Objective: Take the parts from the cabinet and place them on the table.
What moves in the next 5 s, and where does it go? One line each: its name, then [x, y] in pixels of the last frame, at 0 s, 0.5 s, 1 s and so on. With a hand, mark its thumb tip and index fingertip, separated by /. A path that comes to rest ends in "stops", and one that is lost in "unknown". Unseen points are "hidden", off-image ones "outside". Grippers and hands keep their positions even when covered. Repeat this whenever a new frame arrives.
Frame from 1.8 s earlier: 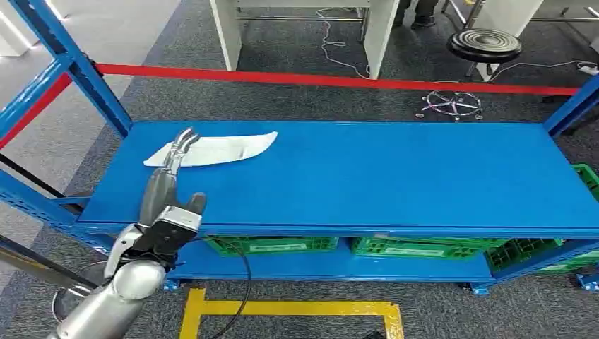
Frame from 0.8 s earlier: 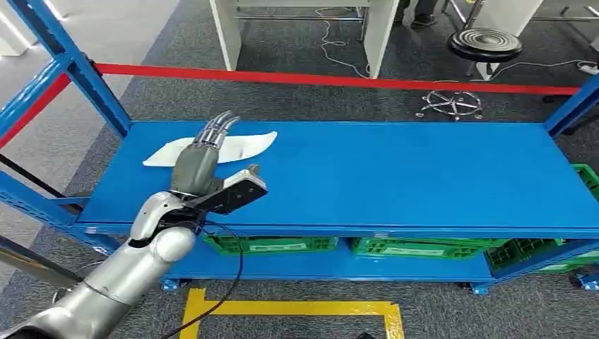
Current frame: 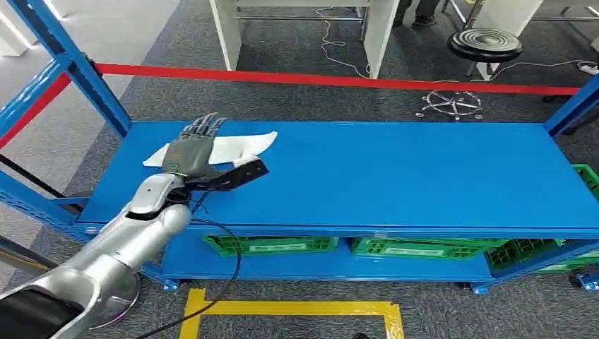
white curved plastic part: [212, 150] [212, 150] [212, 150] [212, 150] [211, 150] [209, 149] [207, 145] [209, 135] [158, 120] [108, 104] [77, 93]
left robot hand: [240, 166]/[226, 119] [227, 168]/[215, 126] [214, 171]/[204, 133] [200, 172]/[189, 137] [191, 170]/[186, 145] [187, 168]/[188, 155] [195, 168]/[194, 157] [200, 163]/[192, 151] [162, 166]/[145, 158] [125, 168]/[99, 164] [101, 171]/[67, 170]

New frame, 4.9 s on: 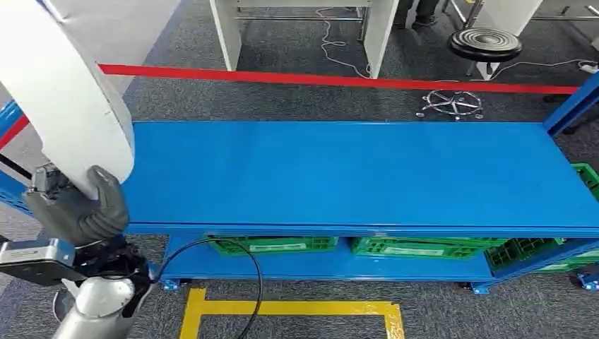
white curved plastic part: [67, 92] [112, 91] [121, 92] [112, 96] [106, 99] [100, 102] [106, 105] [112, 108] stops
left robot hand: [95, 169]/[62, 169] [128, 177]/[93, 172] [138, 182]/[102, 175] [133, 185]/[97, 179] [130, 188]/[94, 181] [128, 190]/[91, 184] [132, 194]/[95, 187] [136, 197]/[98, 190] stops

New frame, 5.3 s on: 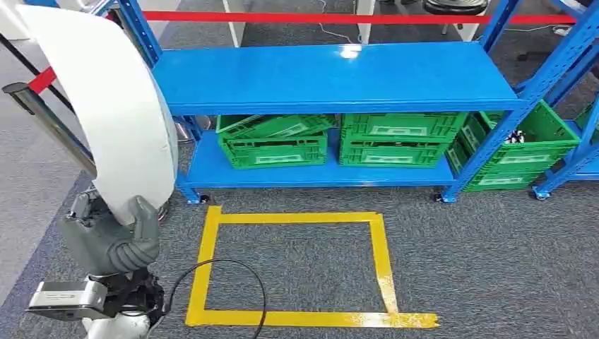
white curved plastic part: [112, 112] [109, 112] [103, 113] [92, 112] stops
left robot hand: [138, 199]/[100, 193] [136, 199]/[99, 193] [131, 201]/[94, 195] [124, 200]/[87, 197] [123, 200]/[86, 196] [122, 202]/[85, 197] [117, 204]/[81, 198] stops

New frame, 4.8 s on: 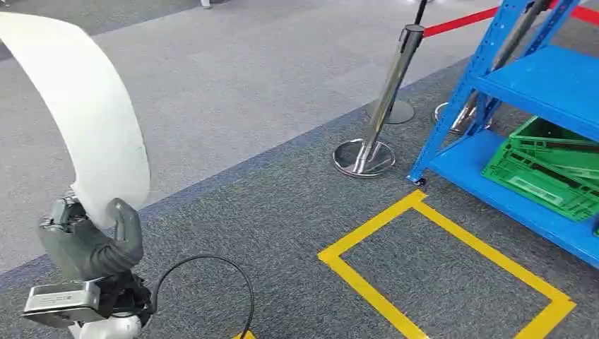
white curved plastic part: [89, 113] [88, 114] [88, 114] [90, 116] [92, 117] [92, 117] [94, 117] [100, 120] [105, 119] stops

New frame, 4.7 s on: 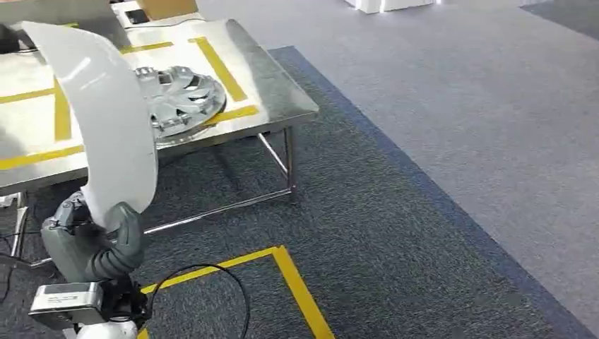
white curved plastic part: [106, 120] [107, 118] [102, 116] [104, 116] [96, 120] [87, 124] [81, 126] [79, 127] [78, 130] stops
left robot hand: [123, 205]/[87, 196] [124, 202]/[89, 194] [121, 203]/[85, 195] [123, 201]/[89, 193] [117, 204]/[82, 197] [111, 207]/[76, 201] [107, 209]/[71, 203] [105, 209]/[70, 203] [103, 214]/[67, 208] stops

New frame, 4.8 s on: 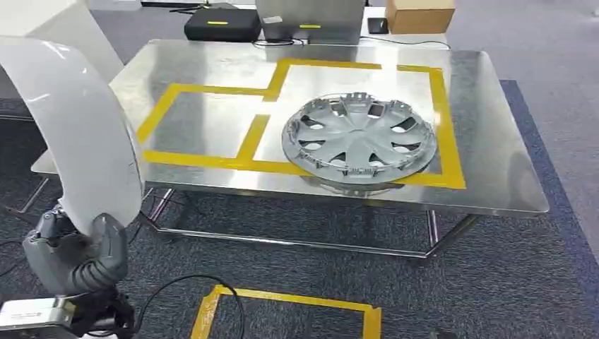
white curved plastic part: [78, 131] [84, 133] [88, 136] [87, 150] [90, 171] [89, 185] [109, 182] [129, 179] [165, 180] [183, 179] [191, 176]
left robot hand: [104, 216]/[66, 210] [107, 217]/[70, 211] [108, 218]/[71, 212] [99, 221]/[64, 217] [84, 226]/[53, 222] [72, 226]/[49, 219] [91, 216]/[75, 206] [110, 207]/[101, 193] [145, 203]/[144, 190] [163, 201]/[166, 187] [168, 201]/[175, 185]

